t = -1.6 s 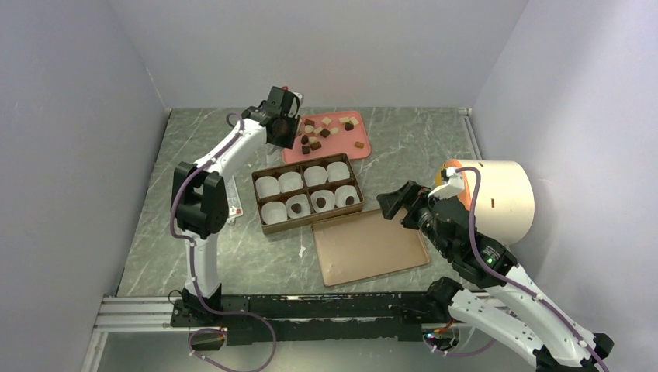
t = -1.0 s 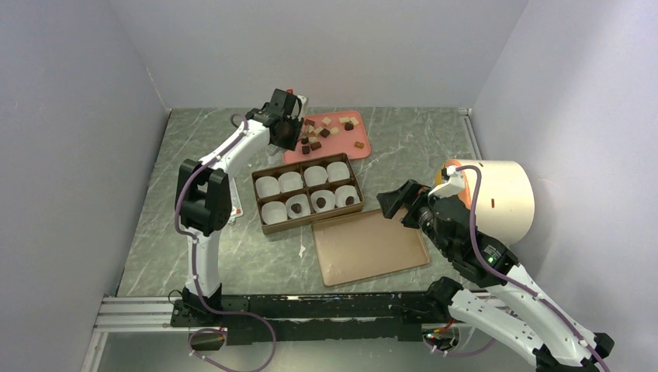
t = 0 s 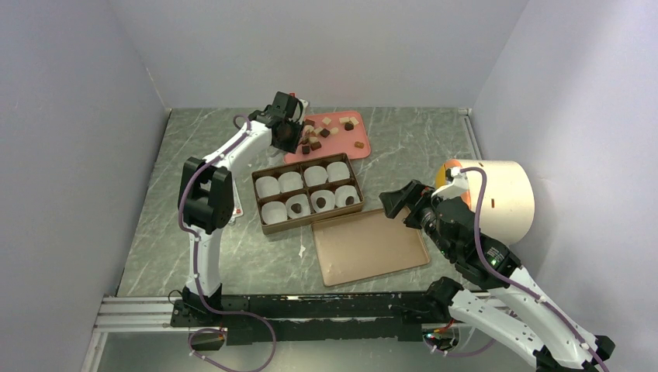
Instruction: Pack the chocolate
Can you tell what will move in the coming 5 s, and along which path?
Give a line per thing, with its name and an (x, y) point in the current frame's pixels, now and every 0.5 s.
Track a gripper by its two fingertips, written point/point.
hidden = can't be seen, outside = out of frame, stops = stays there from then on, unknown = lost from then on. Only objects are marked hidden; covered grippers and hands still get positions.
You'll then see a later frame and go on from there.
metal tongs: (291, 144) (291, 144) (291, 146) (290, 150) (283, 150) (276, 150) (266, 160) (253, 184) (248, 204) stops
dark oval chocolate: (304, 139) (304, 139) (304, 139) hidden hidden hidden (286, 144) (275, 171) (271, 195) (273, 202) (274, 204)
robot's left gripper: (285, 148)/(294, 151) (285, 149)/(294, 152) (285, 149)/(294, 152) (288, 152)/(296, 155) (283, 151)/(291, 154) (277, 144)/(286, 147) (264, 160)/(273, 162) (249, 184)/(258, 187) (243, 209)/(253, 212) (245, 216)/(255, 218) (246, 217)/(255, 220)

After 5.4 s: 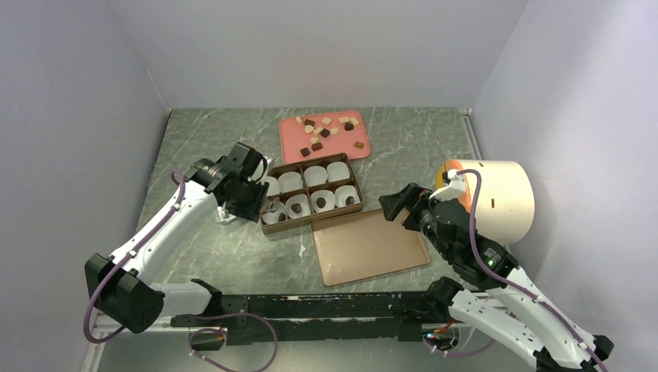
metal tongs: (250, 210) (256, 195) (271, 170) (286, 150) (291, 140) (294, 137) (296, 139) (298, 142) (298, 142) (297, 136) (293, 138)
robot's left gripper: (246, 216)/(257, 219) (250, 207)/(259, 210) (271, 168)/(279, 170) (282, 138)/(292, 140) (286, 143)/(294, 144) (290, 142)/(299, 144) stops

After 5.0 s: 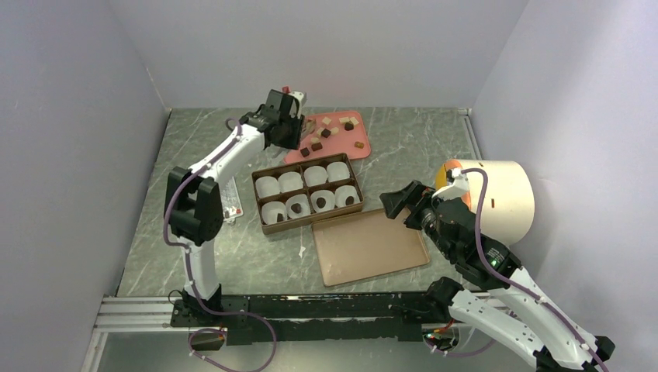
metal tongs: (293, 140) (302, 152) (311, 164) (319, 175) (318, 176) (317, 177) (310, 162) (301, 143) (299, 138) (299, 144) (300, 147)
round white chocolate: (309, 125) (320, 138) (330, 150) (339, 161) (339, 164) (338, 169) stops
robot's left gripper: (290, 143)/(299, 145) (307, 159)/(316, 163) (315, 168)/(323, 172) (314, 174)/(322, 179) (313, 175)/(322, 180) (312, 176)/(321, 181) (314, 157)/(323, 161) (295, 142)/(304, 145) (292, 142)/(301, 144) (294, 149)/(304, 152) (295, 149)/(305, 151)

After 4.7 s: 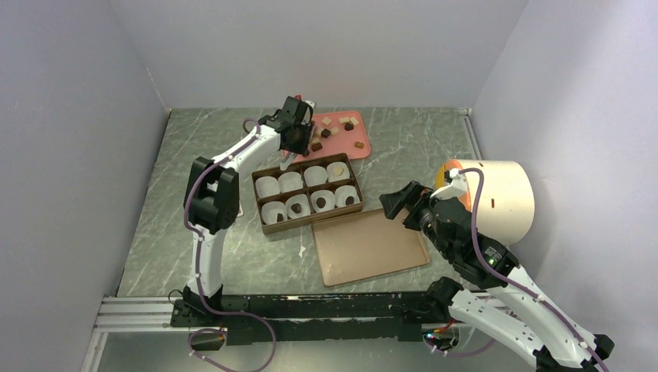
metal tongs: (299, 148) (301, 147) (303, 147) (305, 152) (302, 153) (302, 153) (301, 148) (300, 142) (291, 149) (297, 173) (296, 177)
white chocolate piece: (314, 139) (314, 139) hidden hidden hidden hidden hidden hidden (311, 130) (318, 160) (317, 165)
robot's left gripper: (294, 149)/(304, 151) (295, 148)/(305, 151) (298, 147)/(308, 150) (299, 153)/(309, 156) (295, 153)/(305, 157) (295, 153)/(304, 157) (295, 153)/(304, 156) (295, 145)/(304, 148) (289, 142)/(299, 145) (291, 167)/(301, 171) (291, 179)/(300, 183)

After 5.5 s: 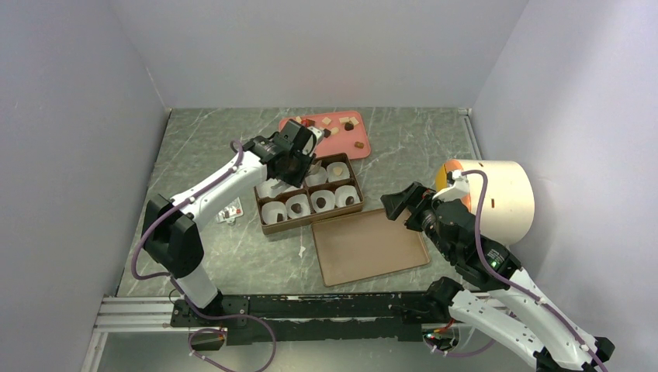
metal tongs: (295, 180) (296, 178) (297, 174) (307, 150) (308, 148) (310, 147) (309, 147) (307, 148) (306, 148) (302, 145) (297, 143)
robot's left gripper: (291, 178)/(300, 182) (291, 177)/(302, 183) (292, 177)/(302, 181) (300, 146)/(312, 151) (300, 147)/(310, 151) (304, 146)/(312, 149) (300, 148)/(308, 152) (301, 148)/(309, 151) (302, 146)/(310, 149) (299, 143)/(306, 145) (293, 141)/(301, 144)

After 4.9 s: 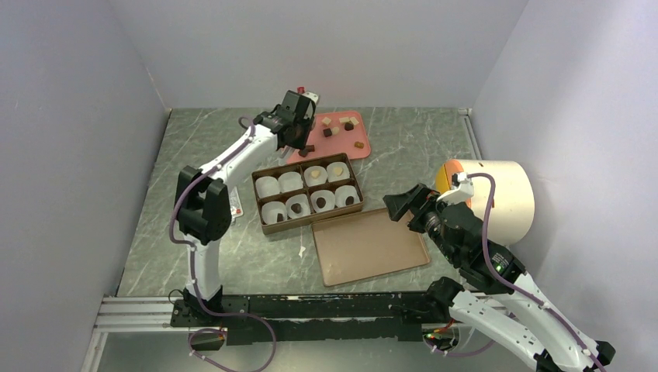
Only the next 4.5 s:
metal tongs: (298, 142) (286, 150) (275, 169) (271, 179) (268, 187) (268, 190) (270, 191) (270, 191) (278, 169) (293, 153)
white chocolate piece: hidden (303, 129) (294, 149) (291, 162) (290, 172) (290, 177) (292, 180) stops
robot's left gripper: (294, 141)/(302, 143) (283, 147)/(291, 150) (271, 170)/(280, 173) (267, 179)/(276, 182) (266, 187)/(274, 190) (266, 191)/(274, 194) (267, 191)/(277, 194) (268, 190)/(278, 194) (274, 170)/(283, 173) (290, 150)/(300, 152)

